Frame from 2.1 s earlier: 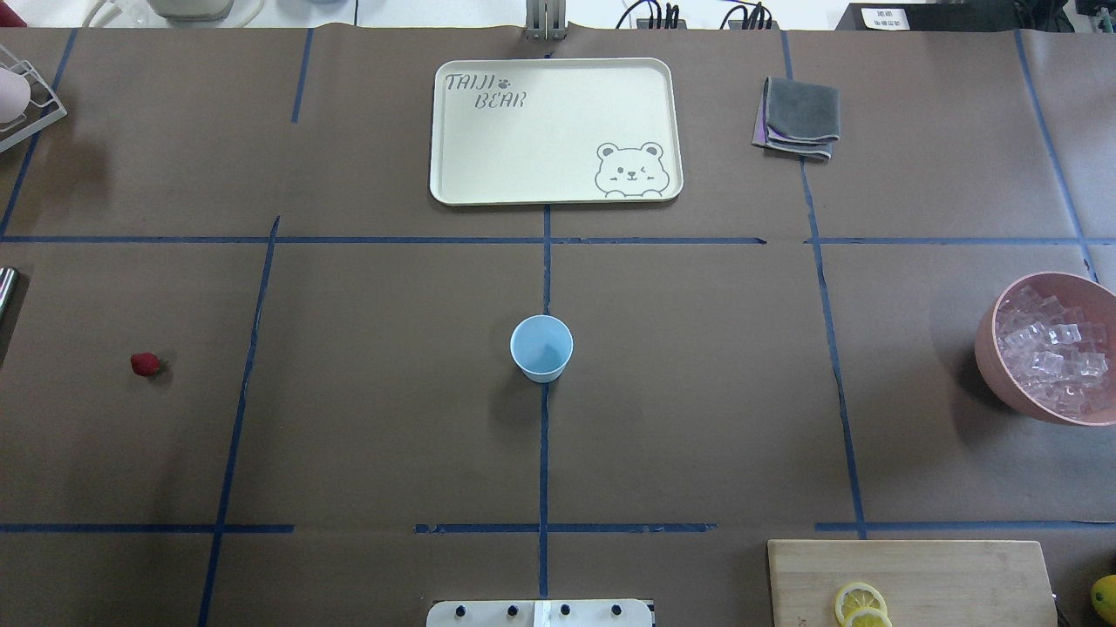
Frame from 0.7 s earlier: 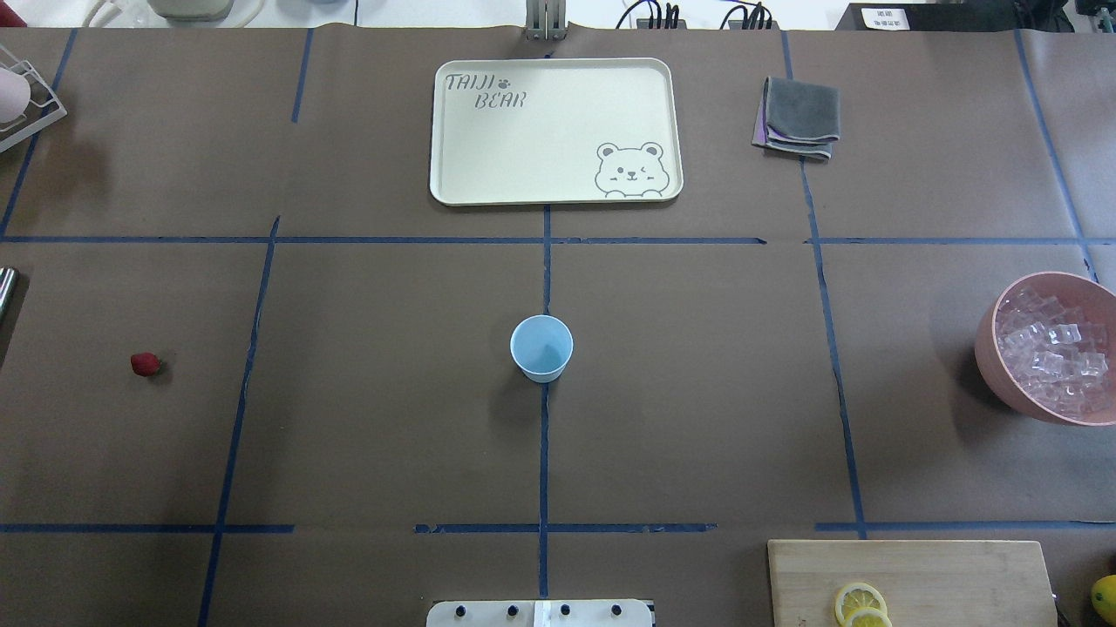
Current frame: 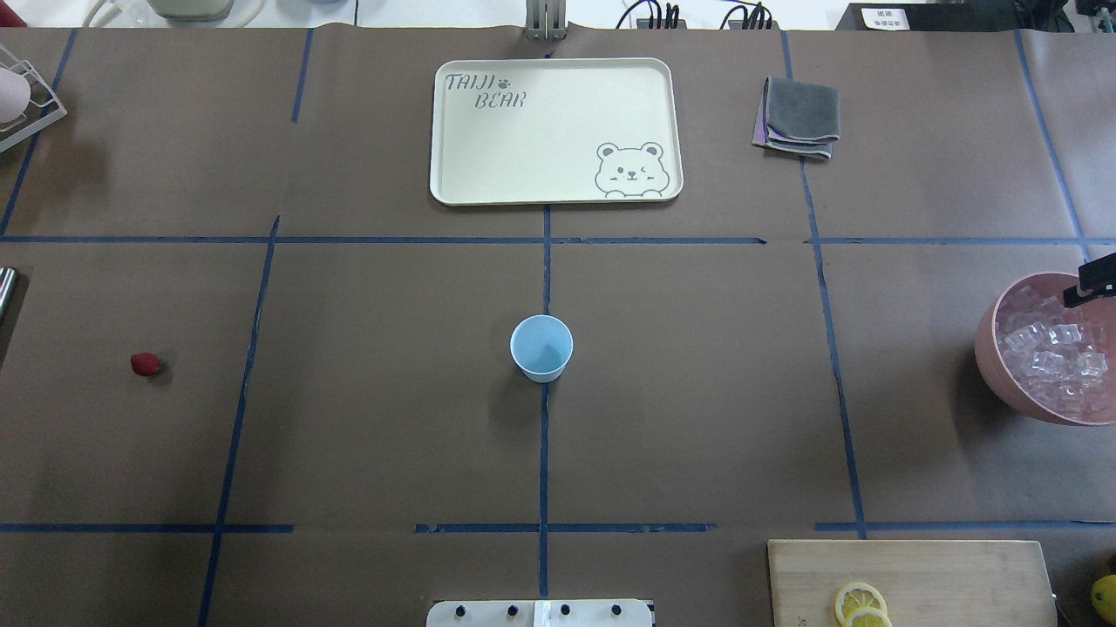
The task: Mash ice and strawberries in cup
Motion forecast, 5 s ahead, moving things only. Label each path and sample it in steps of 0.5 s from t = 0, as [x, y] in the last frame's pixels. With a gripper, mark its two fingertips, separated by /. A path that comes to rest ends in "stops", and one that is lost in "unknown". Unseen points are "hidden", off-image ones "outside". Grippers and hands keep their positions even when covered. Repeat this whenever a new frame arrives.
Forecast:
clear ice cube: [1046, 364] [1046, 364] [1046, 364] [1046, 364] [1040, 356] [1031, 345] [952, 320] [760, 308] [584, 318] [548, 333] [540, 343]
robot's right gripper: [1065, 302]/outside [1023, 324]/[1086, 346] [1020, 340]/[1079, 361] [1020, 349]/[1076, 368] [1025, 357]/[1059, 368] [1026, 353]/[1046, 359] [945, 303]/[963, 312] [717, 297]/[735, 309] [566, 310]/[584, 321] [539, 330]/[557, 341] [529, 323]/[562, 343]

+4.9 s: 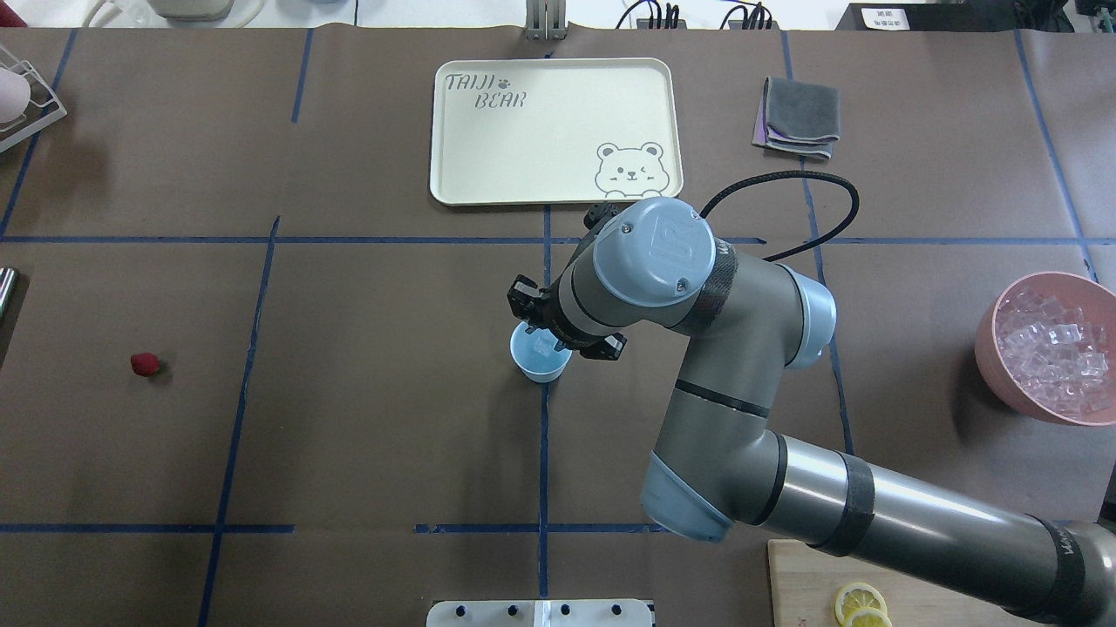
clear ice cube: [1064, 334] [1064, 334] hidden [1064, 334] [1064, 334] [1064, 334] [1064, 334] [1061, 339] [1044, 319] [875, 272] [644, 299]
robot's right gripper: [531, 326]/[557, 342] [569, 297]/[623, 332] [829, 276]/[885, 298] [1059, 311]/outside [1075, 323]/outside [1038, 337]/[1097, 332] [1035, 341]/[1088, 337] [1041, 339]/[1066, 337] [1028, 320]/[1047, 318] [851, 266]/[870, 271] [632, 294]/[651, 303]

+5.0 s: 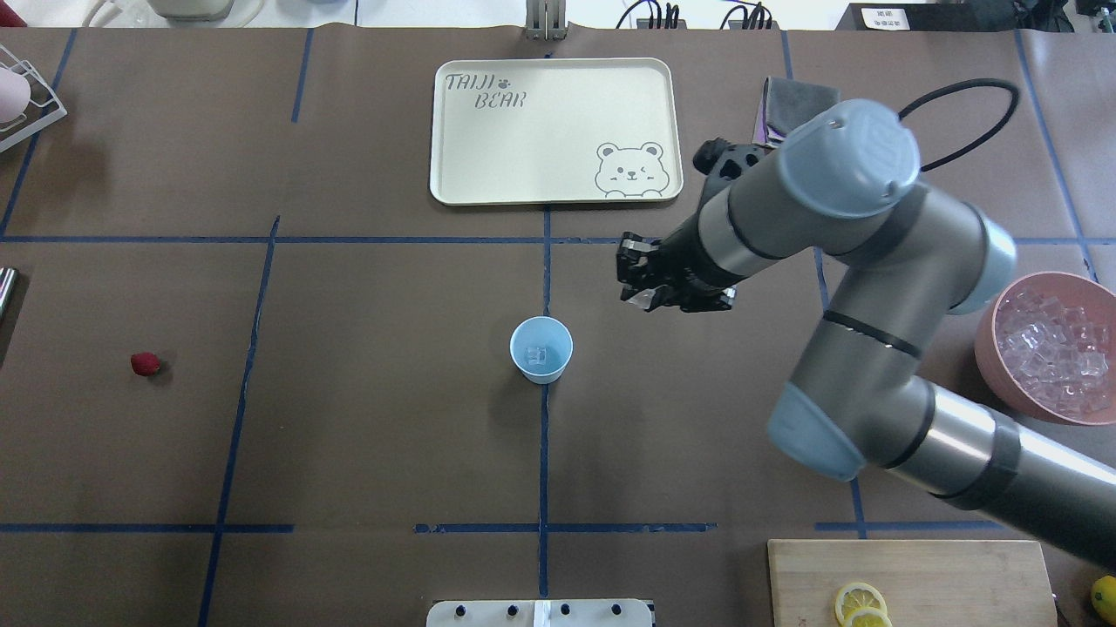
clear ice cube: [638, 300] [569, 322] [537, 331] [547, 358] stops
robot's right gripper: [628, 294]/[647, 303] [544, 316]/[563, 325] [528, 325]/[548, 334] [508, 306]/[568, 333] [673, 267]/[736, 300] [927, 290]/[995, 313] [1031, 333]/[1103, 348] [1049, 336]/outside [1055, 348]/outside [1060, 355]/outside [1063, 359]/[1111, 365]

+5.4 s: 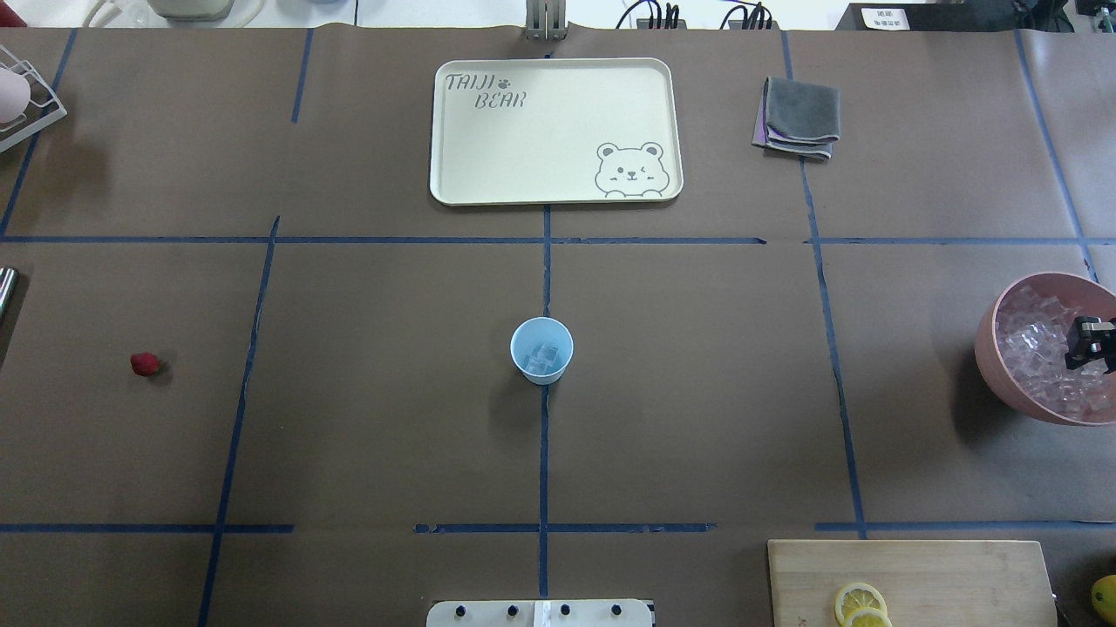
clear ice cube: [1088, 367] [1079, 368] [1005, 301] [840, 266] [650, 306] [548, 334] [544, 351] stops
robot's left gripper: outside outside outside outside outside outside outside outside outside/[10, 317] [66, 348]/[134, 357] [103, 344]/[166, 354]
robot's right gripper: [1064, 362]/[1102, 367] [1063, 364]/[1082, 366] [1003, 300]/[1021, 301] [808, 251]/[824, 258] [606, 291]/[623, 300] [535, 326]/[552, 335] [521, 323]/[568, 347] [668, 245]/[730, 283] [958, 206]/[1023, 230] outside outside

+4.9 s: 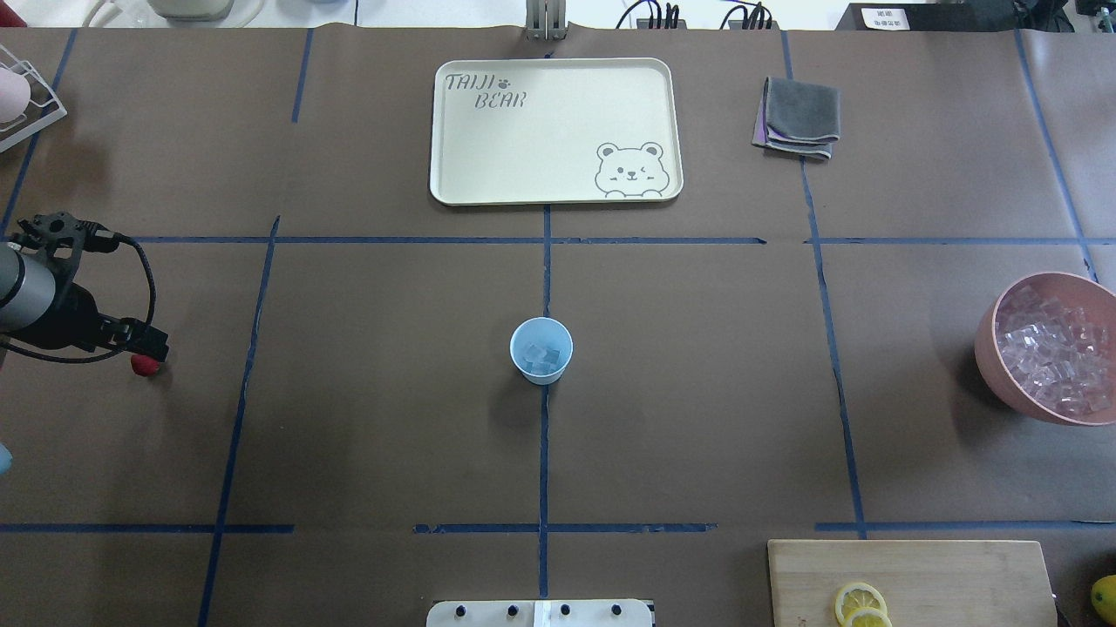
red strawberry: [147, 364] [147, 364] [147, 364] [147, 364] [153, 366] [202, 360] [324, 364] [446, 368] [543, 367] [545, 348] [549, 356]
robot's left gripper: [99, 344]/[163, 354] [105, 347]/[167, 358] [121, 356]/[182, 367] [125, 357]/[185, 367] [146, 360]/[176, 365] [194, 344]/[214, 346] [390, 341]/[411, 338] [522, 388]/[544, 384] [536, 368]/[558, 364] [536, 347]/[558, 342] [529, 343]/[556, 338]

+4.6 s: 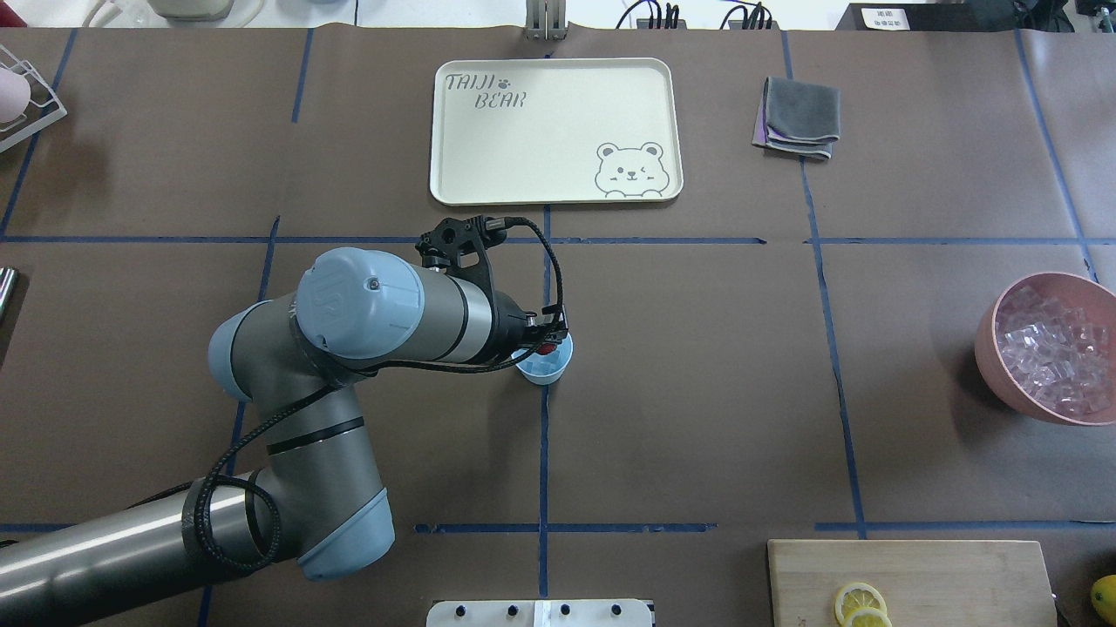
robot's left gripper: [536, 345]/[557, 340] [523, 344]/[560, 337] [480, 325]/[545, 308] [315, 286]/[378, 282] [107, 243]/[174, 252] outside/[40, 244] outside/[30, 248] outside/[27, 259] outside/[35, 272] outside/[33, 280] [3, 284]/[22, 285]

